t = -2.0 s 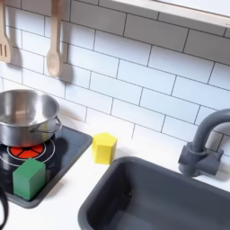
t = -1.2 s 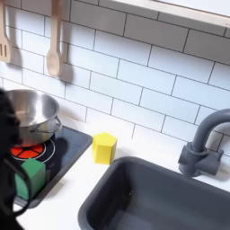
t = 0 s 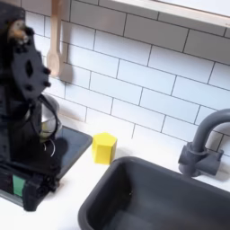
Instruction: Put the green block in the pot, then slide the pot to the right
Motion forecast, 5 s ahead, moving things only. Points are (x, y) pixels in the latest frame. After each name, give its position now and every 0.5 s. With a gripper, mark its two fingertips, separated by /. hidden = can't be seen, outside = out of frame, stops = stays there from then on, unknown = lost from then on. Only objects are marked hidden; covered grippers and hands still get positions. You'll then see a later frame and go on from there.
black robot gripper: (0, 191)/(30, 209) (1, 171)/(40, 189) (0, 154)/(38, 171) (1, 156)/(39, 172) (2, 158)/(40, 174) (4, 163)/(41, 180) (5, 170)/(42, 186) (5, 177)/(41, 194) (3, 182)/(39, 199) (4, 185)/(39, 201) (9, 188)/(37, 200)

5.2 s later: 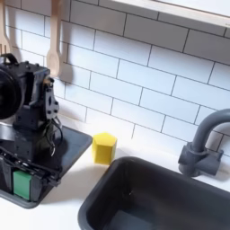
green block: (29, 180) (27, 179) (26, 167) (25, 155) (20, 129) (16, 107) (15, 95) (18, 92) (21, 92) (27, 106) (30, 114)
black robot gripper: (11, 189)/(35, 199) (9, 188)/(33, 199) (9, 176)/(34, 187) (8, 164)/(34, 175) (4, 140)/(29, 148) (2, 117)/(26, 124) (2, 106)/(25, 112) (5, 102)/(27, 108) (9, 101)/(30, 106) (6, 99)/(34, 106) (5, 100)/(35, 108)

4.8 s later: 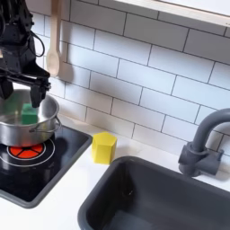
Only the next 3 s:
green block: (30, 114) (31, 114) (32, 114) (32, 115) (34, 119) (40, 127) (43, 130)
stainless steel pot: (24, 118) (24, 118) (24, 118) (24, 119) (26, 122) (31, 128) (34, 132)
black robot gripper: (5, 98)/(36, 106) (4, 102)/(35, 111) (3, 107)/(34, 117) (2, 115)/(33, 124) (6, 123)/(36, 131) (14, 130)/(46, 137) (18, 133)/(50, 141)

